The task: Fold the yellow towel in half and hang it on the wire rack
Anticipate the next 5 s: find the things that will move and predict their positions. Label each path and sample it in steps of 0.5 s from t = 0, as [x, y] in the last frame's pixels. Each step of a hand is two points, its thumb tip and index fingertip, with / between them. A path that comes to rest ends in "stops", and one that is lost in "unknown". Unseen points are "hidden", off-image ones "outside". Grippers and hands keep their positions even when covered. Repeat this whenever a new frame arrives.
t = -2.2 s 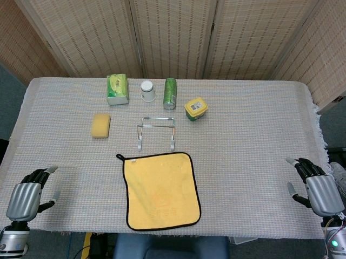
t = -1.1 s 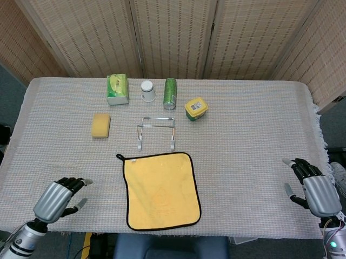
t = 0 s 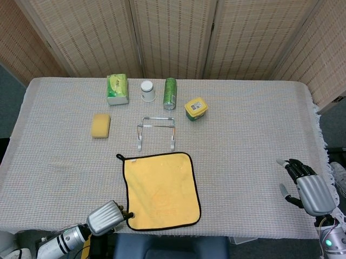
yellow and black towel: [161, 191] [161, 191] [161, 191] [161, 191] [161, 191] [161, 190] [161, 190] [161, 190] [160, 190] [159, 185] [158, 179]
left robot hand: [122, 226]/[134, 216] [126, 228]/[137, 218] [130, 227]/[139, 218] [133, 225]/[141, 217] [134, 224]/[140, 217] [134, 223]/[139, 216] [133, 223]/[138, 216] [133, 224]/[137, 217] [131, 224]/[136, 216] [126, 214]/[132, 206] [122, 198]/[127, 188]
right robot hand: [281, 185]/[277, 160] [282, 184]/[277, 160] [283, 184]/[279, 160] [283, 184]/[280, 160] [273, 187]/[268, 164] [239, 200]/[231, 183] [208, 213]/[198, 202] [199, 221]/[188, 211] [195, 220]/[186, 212] [191, 209]/[184, 202] [186, 194]/[181, 186]

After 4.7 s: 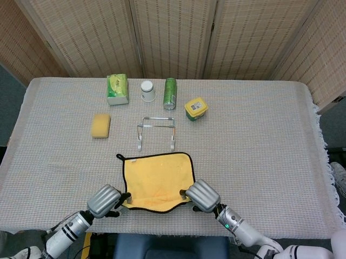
yellow and black towel: [159, 182] [157, 176] [156, 174] [155, 174] [155, 174] [156, 174] stops
left robot hand: [124, 208]/[130, 200] [121, 191]/[125, 180] [121, 181]/[124, 170] [121, 177]/[123, 166] [119, 174]/[125, 156] [110, 174]/[116, 150] [107, 175]/[112, 150] [103, 176]/[107, 151] [102, 180]/[107, 154] [101, 182]/[106, 157] [101, 183]/[106, 159]
right robot hand: [189, 203]/[183, 196] [183, 187]/[180, 179] [177, 176]/[172, 168] [174, 168]/[168, 159] [175, 164]/[168, 154] [177, 160]/[172, 151] [178, 158]/[173, 147] [182, 160]/[171, 143] [189, 164]/[181, 153] [191, 166]/[184, 159] [188, 167]/[180, 161]

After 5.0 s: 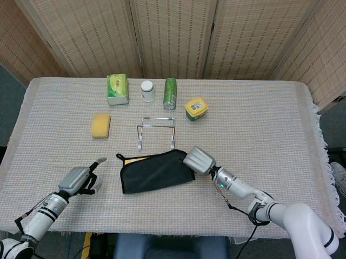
yellow and black towel: [157, 172] [156, 171] [149, 169] [159, 143] [152, 131] [152, 126] [153, 126] [152, 123] [151, 125] [151, 136] [151, 136]
left robot hand: [101, 183]/[106, 159] [99, 183]/[104, 158] [97, 182]/[101, 156] [94, 180]/[98, 154] [90, 178]/[94, 152] [88, 180]/[91, 154] [85, 182]/[87, 155] [81, 184]/[83, 157] [80, 184]/[81, 158] [75, 178]/[76, 151] [65, 167]/[64, 141]
right robot hand: [188, 167]/[180, 161] [184, 167]/[177, 161] [175, 155]/[167, 148] [164, 125]/[158, 114] [160, 110]/[154, 99] [156, 103]/[151, 92] [156, 100]/[152, 90] [153, 95]/[149, 84] [152, 93]/[146, 78] [163, 98]/[151, 72] [198, 116]/[185, 90]

